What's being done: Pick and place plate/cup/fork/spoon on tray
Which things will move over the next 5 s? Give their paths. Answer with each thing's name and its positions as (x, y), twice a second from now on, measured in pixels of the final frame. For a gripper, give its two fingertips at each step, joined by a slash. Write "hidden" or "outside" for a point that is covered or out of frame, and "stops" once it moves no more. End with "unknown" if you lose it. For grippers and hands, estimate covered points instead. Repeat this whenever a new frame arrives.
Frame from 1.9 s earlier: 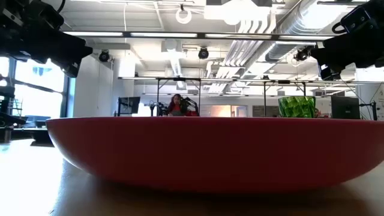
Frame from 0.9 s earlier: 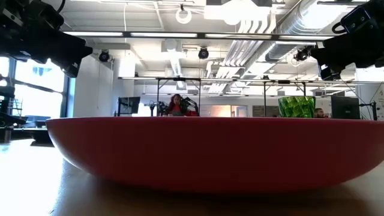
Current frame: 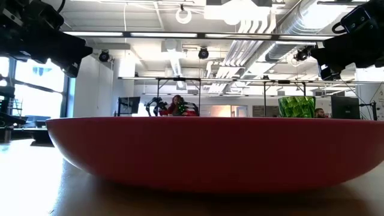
robot's left gripper: (92, 50)/(85, 44) (92, 50)/(85, 44) (91, 50)/(85, 43) (94, 36)/(89, 27) (97, 34)/(93, 24) (99, 23)/(91, 5) (106, 7)/outside (133, 23)/(133, 12) (154, 48)/(155, 37) (153, 87)/(155, 78) (153, 114)/(154, 106)

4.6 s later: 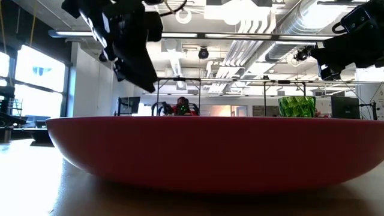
red plate: (223, 153) (223, 153) (219, 153) (201, 150) (192, 151) (202, 157) (228, 109) (210, 77) (174, 93) (152, 115) (143, 122)
robot's left gripper: (153, 94)/(154, 86) (153, 119)/(154, 112) (150, 138)/(151, 133) (149, 148)/(152, 144) (151, 146)/(152, 146) (169, 133)/(169, 133) (190, 100)/(190, 99) (164, 79)/(164, 79) (129, 94)/(129, 94) (113, 113)/(113, 113) (102, 123)/(103, 123)

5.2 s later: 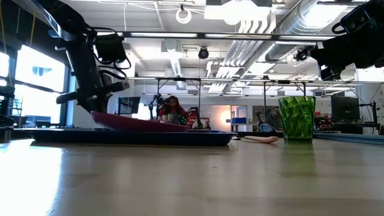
robot's left gripper: (103, 122)/(104, 122) (101, 123)/(105, 122) (106, 118)/(111, 118) (126, 94)/(130, 92) (154, 55)/(158, 53) (159, 46)/(162, 42) stops
robot's right gripper: (324, 45)/(312, 53) (324, 45)/(312, 53) (324, 45)/(312, 53) (314, 45)/(306, 55) (305, 16)/(300, 29) outside/(303, 7) (294, 23)/(297, 29) (288, 66)/(295, 69) (277, 74)/(284, 79) (279, 85)/(286, 89) (282, 103)/(289, 105)

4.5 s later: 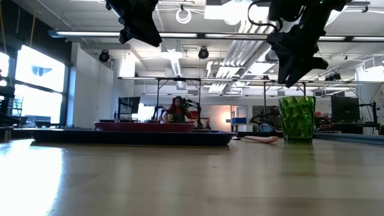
green textured cup: (297, 119) (298, 119) (299, 118) (284, 101) (248, 63) (225, 55) (217, 76) (212, 90) (207, 101) (205, 113) (205, 114)
robot's right gripper: (279, 85)/(286, 89) (282, 103)/(289, 105) (286, 107)/(286, 107) (272, 85)/(272, 85) (238, 46)/(238, 46) (221, 42)/(221, 42) (215, 72)/(215, 72) (209, 77)/(209, 77) (202, 91)/(202, 91) (201, 103)/(201, 103) (201, 105)/(201, 105)

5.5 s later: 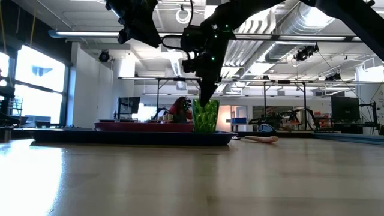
robot's right gripper: (201, 107)/(201, 107) (201, 106)/(201, 106) (201, 89)/(202, 89) (222, 78)/(224, 79) (225, 67)/(227, 68) (229, 36)/(231, 37) (276, 44)/(278, 45) (290, 63)/(295, 64) (270, 86)/(278, 90) (257, 102)/(264, 105) (257, 126)/(265, 128)

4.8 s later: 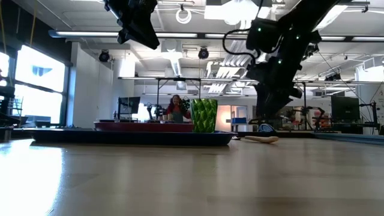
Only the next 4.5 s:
pink-handled fork: (256, 139) (256, 139) (257, 139) (257, 137) (260, 127) (262, 113) (261, 78) (261, 52) (265, 71) (282, 101)
robot's right gripper: (257, 118)/(265, 120) (251, 133)/(260, 134) (254, 144)/(262, 144) (257, 144)/(259, 145) (258, 138)/(261, 139) (263, 114)/(266, 115) (260, 60)/(264, 62) (257, 51)/(261, 53) (255, 70)/(260, 72) (283, 112)/(290, 114)

